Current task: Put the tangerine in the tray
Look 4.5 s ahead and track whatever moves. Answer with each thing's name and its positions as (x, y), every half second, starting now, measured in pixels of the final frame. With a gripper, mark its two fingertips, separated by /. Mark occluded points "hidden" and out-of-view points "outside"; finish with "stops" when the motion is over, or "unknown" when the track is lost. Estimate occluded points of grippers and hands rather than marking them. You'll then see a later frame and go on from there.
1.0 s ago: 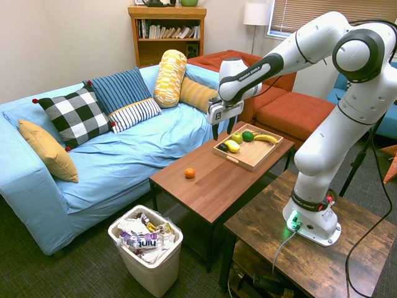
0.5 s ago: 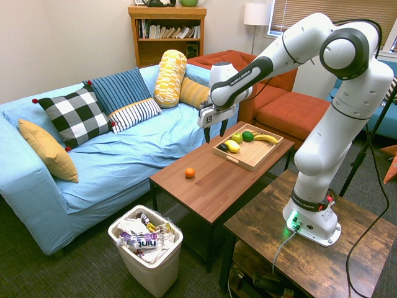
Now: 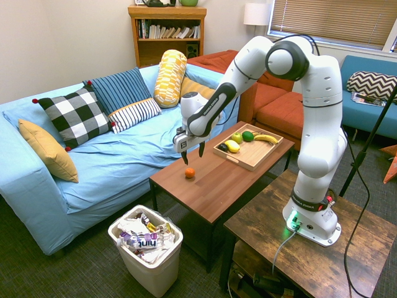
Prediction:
orange tangerine: (190, 173) (190, 173) (190, 173) (190, 173) (191, 169) (209, 144) (239, 139) (257, 142) (255, 149) (254, 150)
robot gripper: (187, 165)/(201, 157) (184, 176)/(197, 168) (184, 178)/(197, 171) (185, 178)/(195, 172) (187, 172)/(195, 168) (205, 147)/(214, 143) (235, 141)/(243, 138) (253, 144)/(261, 141) (251, 150)/(259, 149) (250, 152)/(259, 150)

